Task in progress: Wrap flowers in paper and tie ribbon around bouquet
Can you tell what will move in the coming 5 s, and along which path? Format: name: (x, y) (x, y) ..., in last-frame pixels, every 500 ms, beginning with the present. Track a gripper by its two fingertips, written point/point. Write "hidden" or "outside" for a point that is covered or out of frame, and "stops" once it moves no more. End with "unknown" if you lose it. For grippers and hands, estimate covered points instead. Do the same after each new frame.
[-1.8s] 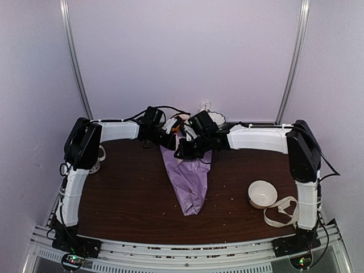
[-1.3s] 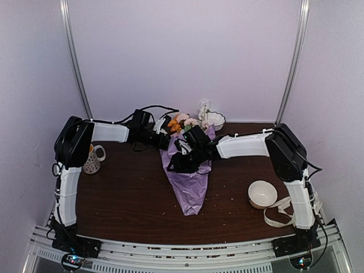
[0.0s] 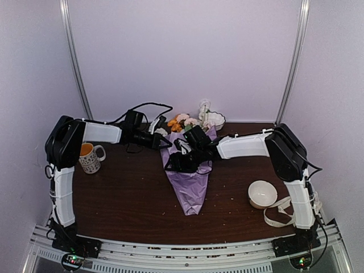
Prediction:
robot's right gripper: (166, 168)/(178, 170) (173, 172)/(185, 171) (178, 186)/(181, 185) (185, 207)/(187, 205) (176, 196)/(179, 193) (171, 208)/(175, 203) (178, 203)/(184, 197) (191, 201)/(204, 201) (193, 205)/(195, 205) (202, 179)/(211, 182) (218, 131)/(228, 137)

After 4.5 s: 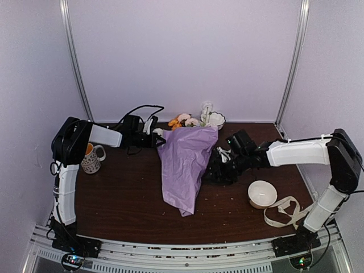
robot's right gripper: (202, 179)/(211, 182) (218, 131)/(228, 137) (214, 133)/(218, 135) (216, 130)/(216, 130) (217, 125)/(222, 130) (214, 132)/(216, 134) (217, 131)/(219, 133) (209, 137)/(222, 147) (208, 145)/(212, 148) (213, 149)/(216, 150) (191, 172)/(192, 172)

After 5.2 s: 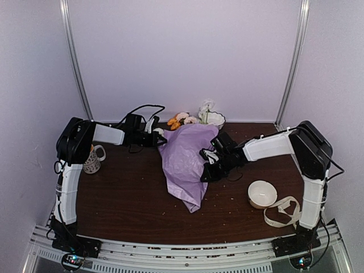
robot's left gripper: (166, 142)/(166, 142) (166, 142)/(166, 142) (166, 142)/(166, 142) (161, 144)/(166, 143) (169, 168)/(174, 168) (169, 179)/(174, 179) (167, 186)/(172, 187) (172, 192)/(172, 192) (171, 189)/(171, 189) stops
robot's right gripper: (202, 180)/(203, 180) (201, 178)/(202, 177) (187, 203)/(187, 202) (188, 203)/(189, 202) (188, 204)/(189, 203) (188, 204)/(189, 202) (187, 204)/(189, 203) (187, 204)/(189, 202) (193, 200)/(195, 198) (269, 148)/(283, 152) (284, 189)/(295, 198)

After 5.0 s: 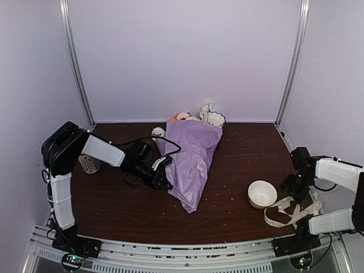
cream ribbon: (287, 212) (291, 210) (296, 195) (283, 156) (245, 155) (232, 172) (230, 177) (231, 176) (235, 171) (243, 161) (234, 168)
robot's right gripper: (283, 190)/(294, 200) (284, 194)/(286, 197) (295, 167)/(295, 168) (282, 96)/(282, 96) (250, 93)/(250, 93) (241, 125)/(256, 125) (217, 166)/(229, 161) (209, 189)/(215, 185) (221, 99)/(222, 99) (309, 11)/(310, 11) (198, 132)/(198, 131)

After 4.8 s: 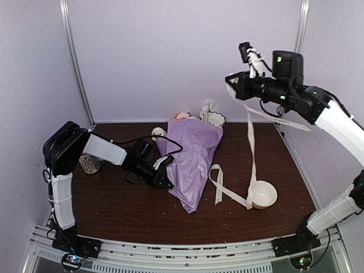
cream ribbon: (247, 156) (219, 182) (206, 194) (206, 194) (206, 194) (206, 194) (206, 194) (207, 193) (207, 193) (206, 194) (203, 196)
robot's right gripper: (226, 79)/(226, 79) (182, 191)/(183, 190) (181, 181)/(192, 168) (196, 166)/(210, 165) (201, 190)/(203, 189) (201, 208)/(201, 208) (196, 207)/(197, 206) (209, 161)/(219, 161) (199, 157)/(215, 162) (192, 160)/(205, 165) (182, 164)/(195, 169)

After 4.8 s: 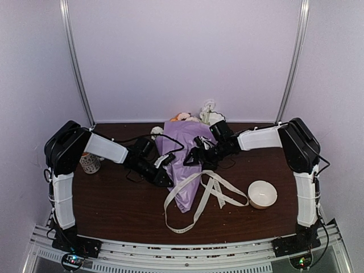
purple wrapping paper: (184, 157) (183, 156) (180, 156) (179, 156) (179, 155) (179, 154) (180, 151) (181, 151) (182, 155) stops
bunch of artificial flowers: (189, 129) (180, 125) (177, 123) (179, 124) (179, 124) (181, 123) (182, 122) (183, 122) (184, 123) stops
cream ribbon: (203, 196) (203, 196) (202, 196) (201, 196) (200, 197) (200, 199) (200, 200) (195, 196) (189, 193) stops
robot's left gripper: (172, 186)/(172, 186) (172, 186)/(172, 186) (164, 183)/(168, 184) (158, 186)/(164, 190) (160, 200)/(166, 204) (167, 220)/(167, 220) (153, 213)/(153, 213) (133, 179)/(134, 180) (151, 163)/(157, 175) (151, 192)/(153, 202) (156, 178)/(156, 178)
robot's right gripper: (184, 164)/(198, 169) (185, 165)/(190, 167) (184, 165)/(185, 165) (184, 165)/(185, 166) (184, 165)/(185, 166) (185, 163)/(186, 164) (187, 159)/(187, 159) (190, 161)/(191, 161) (191, 162)/(192, 163) stops

